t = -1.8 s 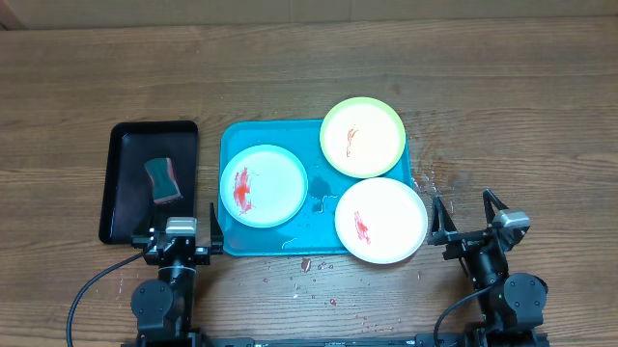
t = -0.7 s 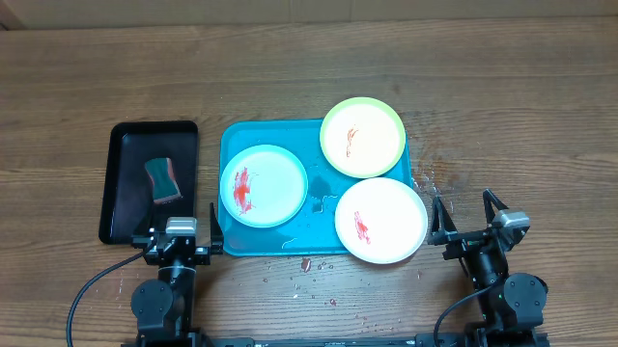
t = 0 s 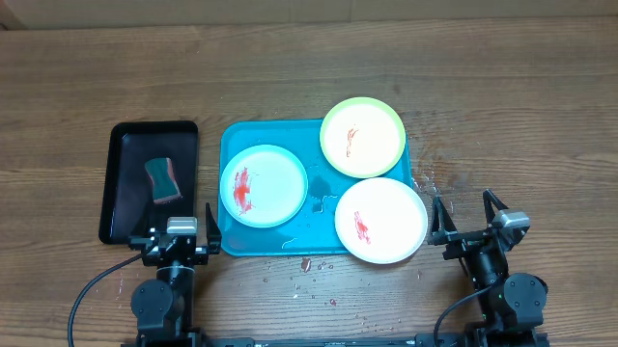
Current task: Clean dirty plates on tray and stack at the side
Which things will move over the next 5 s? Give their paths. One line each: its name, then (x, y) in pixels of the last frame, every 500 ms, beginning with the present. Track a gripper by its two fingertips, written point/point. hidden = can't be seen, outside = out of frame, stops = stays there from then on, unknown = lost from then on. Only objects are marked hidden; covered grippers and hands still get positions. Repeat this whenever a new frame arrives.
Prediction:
robot's left gripper: (151, 204)/(206, 204) (162, 203)/(215, 205) (143, 175)/(202, 176) (166, 141)/(217, 133) (138, 143)/(189, 127) (106, 147)/(154, 130) (110, 154)/(159, 136) (139, 179)/(180, 163) (146, 175)/(169, 166) (155, 182)/(166, 178) (158, 183)/(163, 181)
robot's right gripper: (436, 200)/(485, 194) (433, 200)/(482, 193) (423, 173)/(472, 157) (410, 131)/(454, 134) (351, 141)/(380, 143) (309, 164)/(324, 164) (306, 176)/(315, 177) stops

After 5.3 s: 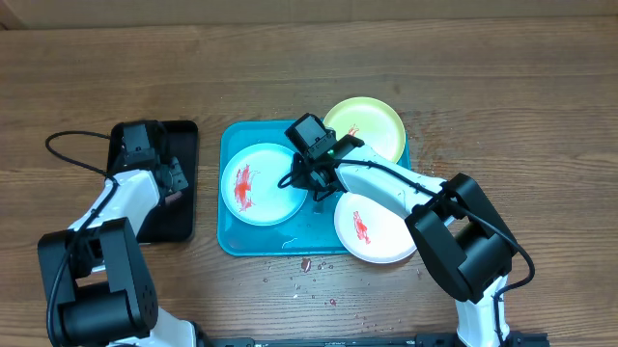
light blue plate: (265, 184) (265, 184) (265, 184) (263, 182) (270, 182) stops
green and pink sponge: (163, 180) (163, 178) (161, 175) (167, 174) (207, 163) (246, 155) (257, 175) (277, 188) (253, 174) (253, 178) (254, 181)
robot's left gripper: (161, 184)/(162, 184) (164, 188)/(164, 188) (161, 177)/(161, 177) (159, 166)/(159, 166) (215, 151)/(215, 151) (246, 155)/(246, 155) (253, 176)/(253, 176) (285, 186)/(285, 186) (238, 174)/(238, 174) (275, 187)/(275, 187) (270, 166)/(270, 166)
robot's right gripper: (309, 177)/(311, 177) (309, 177)/(311, 177) (308, 177)/(311, 178) (308, 178)/(310, 178) (317, 182)/(317, 182) (322, 185)/(322, 185) (322, 185)/(322, 185) (322, 183)/(323, 183) (318, 182)/(318, 182) (321, 184)/(321, 184) (323, 179)/(323, 179)

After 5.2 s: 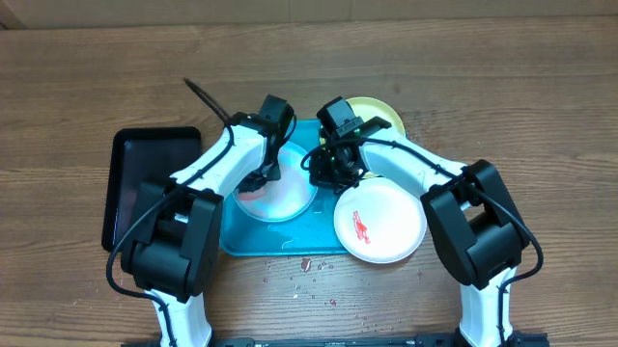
light blue plate: (274, 181) (279, 180) (278, 182) (277, 182) (276, 183) (277, 182) (279, 181) (280, 179) (278, 184) (272, 189) (264, 199)
green and pink sponge: (254, 182) (260, 180) (268, 188) (271, 189) (266, 200) (274, 199) (283, 198) (292, 197) (269, 193) (267, 193) (274, 196)
robot's left gripper: (245, 180)/(245, 180) (262, 178)/(263, 178) (269, 186)/(269, 186) (267, 186)/(267, 186) (260, 194)/(261, 194) (246, 177)/(246, 177) (263, 171)/(263, 171) (291, 199)/(292, 199) (264, 161)/(264, 161) (272, 201)/(272, 201) (275, 184)/(275, 184)
robot's right gripper: (320, 182)/(320, 182) (322, 182)/(322, 182) (322, 182)/(322, 182) (322, 182)/(322, 182) (321, 182)/(321, 182) (320, 182)/(320, 182) (322, 182)/(322, 182) (322, 182)/(322, 182) (321, 183)/(321, 183) (319, 185)/(319, 185) (302, 197)/(302, 197)

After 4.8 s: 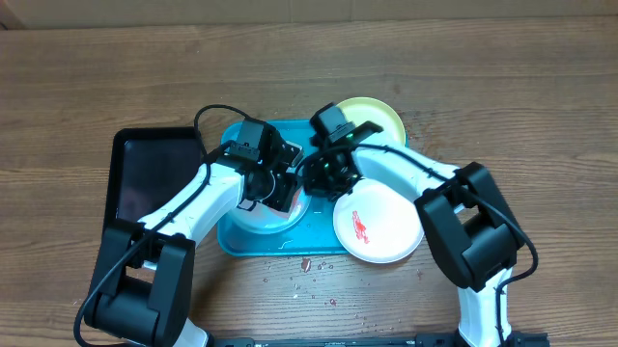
light blue plate: (267, 194) (260, 204) (265, 200) (268, 190) (268, 187) (267, 185) (266, 184) (266, 190) (266, 190) (278, 186) (301, 176)
green and pink sponge: (283, 197) (263, 196) (274, 205) (256, 186) (250, 177) (251, 174) (254, 174) (279, 198) (261, 165) (242, 144) (228, 141)
robot's left gripper: (288, 193)/(288, 193) (253, 189)/(253, 189) (272, 214)/(273, 214) (238, 176)/(238, 176) (276, 184)/(276, 184) (266, 199)/(266, 199) (246, 163)/(247, 163) (278, 200)/(278, 200) (246, 166)/(246, 166) (250, 136)/(251, 136) (225, 133)/(226, 133)
robot's right gripper: (308, 193)/(309, 193) (301, 198)/(302, 198) (307, 195)/(307, 195) (312, 188)/(312, 189) (311, 189)/(311, 189) (310, 191)/(310, 191) (310, 190)/(310, 190) (310, 191)/(310, 191) (311, 191)/(311, 191) (321, 192)/(321, 192) (356, 179)/(356, 179)

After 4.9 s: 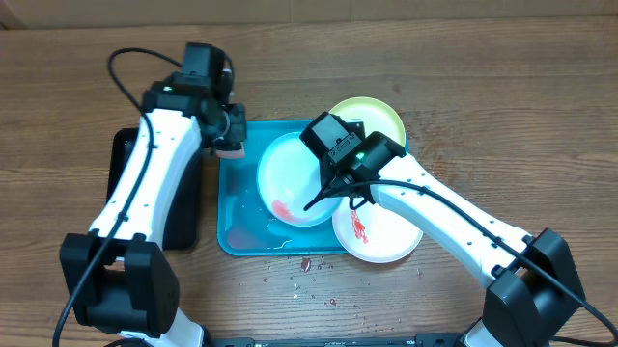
light blue plate: (300, 179) (303, 151) (297, 140) (304, 132) (373, 120) (442, 108) (483, 153) (473, 165) stops
yellow-green plate: (362, 137) (362, 137) (362, 137) (362, 137) (362, 137) (362, 137) (362, 137) (362, 137) (362, 137) (360, 125) (357, 113)
green and pink sponge: (229, 142) (222, 140) (218, 141) (219, 144) (232, 155) (245, 166) stops
robot's left gripper: (229, 134)/(229, 134) (222, 133)/(222, 133) (216, 133)/(216, 133) (216, 135)/(216, 135) (221, 149)/(222, 149) (245, 162)/(246, 162) (249, 159)/(250, 159) stops
robot's right gripper: (350, 178)/(350, 178) (357, 158)/(357, 158) (339, 155)/(339, 155) (336, 152)/(336, 152) (357, 158)/(357, 158) (469, 135)/(469, 135) (514, 187)/(514, 187) (491, 183)/(501, 195) (427, 194)/(444, 202) (421, 212)/(431, 215) (425, 225)/(425, 225)

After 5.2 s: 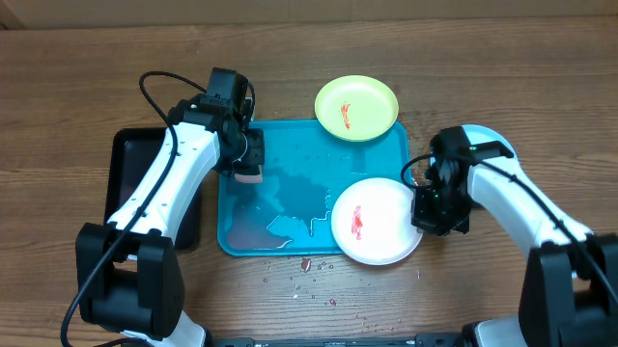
white plate: (378, 221) (305, 189) (283, 188) (276, 188) stops
yellow-green plate: (356, 108) (356, 108) (356, 108) (356, 108) (356, 108) (358, 118) stops
green and pink sponge: (248, 167) (242, 152) (239, 149) (238, 148) (238, 148) (238, 148) (238, 148) (239, 155) (240, 164) (253, 174) (261, 180)
robot's left gripper: (249, 159)/(250, 159) (244, 145)/(244, 145) (239, 140)/(239, 140) (239, 140)/(239, 140) (239, 140)/(239, 140) (239, 140)/(239, 140) (239, 141)/(239, 141) (238, 146)/(238, 146) (241, 155)/(241, 155) (250, 163)/(250, 163) (262, 177)/(262, 177)
robot's right gripper: (421, 229)/(421, 229) (348, 194)/(348, 194) (316, 192)/(326, 195) (355, 134)/(368, 139) (367, 116)/(381, 123) (372, 150)/(384, 156) (377, 166)/(390, 171) (337, 168)/(355, 171) (317, 188)/(326, 189) (321, 187)/(322, 187) (321, 187)/(321, 187)

